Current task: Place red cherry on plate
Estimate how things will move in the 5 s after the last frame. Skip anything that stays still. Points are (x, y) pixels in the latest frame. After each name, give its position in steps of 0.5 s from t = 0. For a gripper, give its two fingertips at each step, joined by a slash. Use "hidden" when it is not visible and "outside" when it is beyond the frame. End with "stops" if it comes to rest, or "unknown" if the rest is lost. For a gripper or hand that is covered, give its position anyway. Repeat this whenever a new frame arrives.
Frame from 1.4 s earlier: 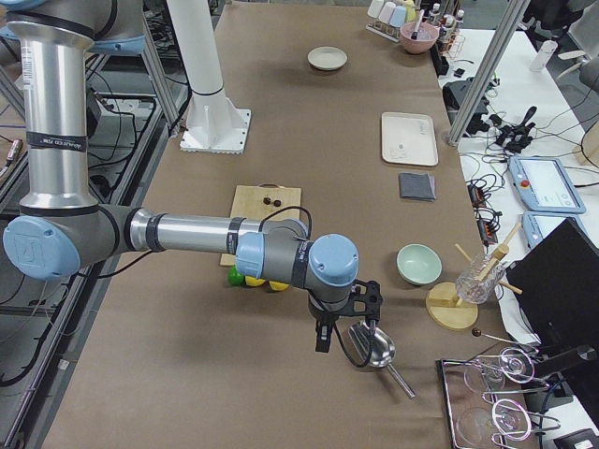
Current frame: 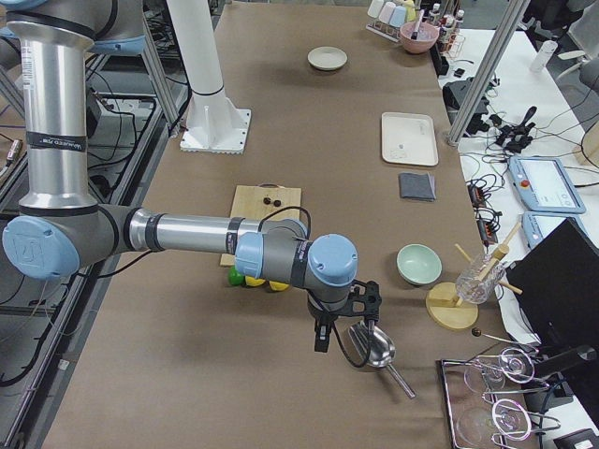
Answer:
round cream plate: (327, 58) (327, 58) (327, 58) (327, 58) (327, 58) (327, 58) (327, 58) (327, 58) (327, 58) (332, 54) (339, 50)
robot's left gripper: outside outside outside outside outside outside outside/(337, 5) (335, 32)/(332, 38) (328, 50)/(324, 56) (324, 56)/(322, 57) (327, 46)/(327, 46)
robot's right gripper: (325, 306)/(321, 343) (323, 308)/(319, 344) (322, 309)/(318, 345) (322, 308)/(318, 345) (322, 308)/(318, 344) (323, 307)/(319, 343) (325, 303)/(322, 339) (329, 298)/(326, 334) stops

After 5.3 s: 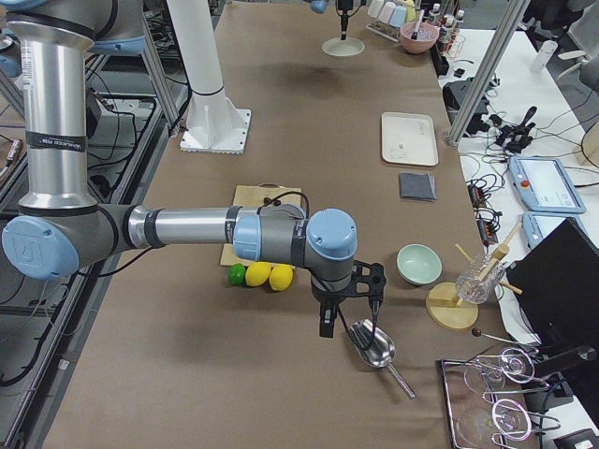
round cream plate: (343, 47) (352, 76) (344, 102) (326, 124) (324, 128) stops
robot's left gripper: (340, 44)/(340, 44) (354, 66)/(354, 66) (332, 95)/(333, 95) (318, 114)/(318, 115) (319, 114)/(320, 117) (340, 91)/(343, 98) (354, 72)/(355, 81) (359, 64)/(360, 73) stops
robot's right gripper: (331, 294)/(328, 330) (332, 293)/(329, 329) (332, 294)/(329, 329) (333, 289)/(330, 325) (341, 251)/(337, 282) (336, 199)/(332, 225) (315, 188)/(310, 211) (287, 189)/(281, 209) (274, 189)/(267, 208) (269, 194)/(266, 206) (266, 197)/(266, 197)

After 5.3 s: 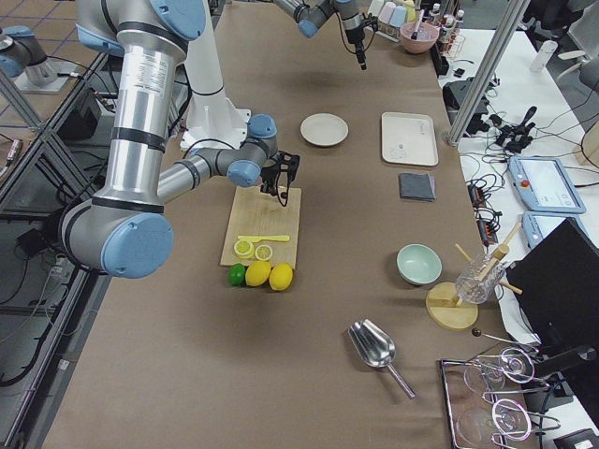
dark red cherry: (273, 193) (290, 171) (307, 149) (322, 129) stops
dark red cherry: (284, 195) (300, 172) (317, 150) (331, 131) stops
robot's left gripper: (360, 63)/(361, 72) (370, 49)/(368, 59) (372, 36)/(371, 47) (373, 32)/(371, 44) (372, 32)/(370, 44) (368, 32)/(367, 44) (363, 20)/(361, 30) outside/(358, 3) outside outside/(345, 1) outside/(345, 1)
robot's right gripper: (272, 191)/(272, 192) (300, 162)/(299, 163) (325, 137)/(325, 138) (320, 128)/(320, 128) (318, 125)/(318, 126) (323, 117)/(321, 128) (340, 128)/(339, 145) (356, 178)/(359, 200) (351, 250)/(357, 279) (341, 293)/(346, 328) (344, 294)/(347, 329)

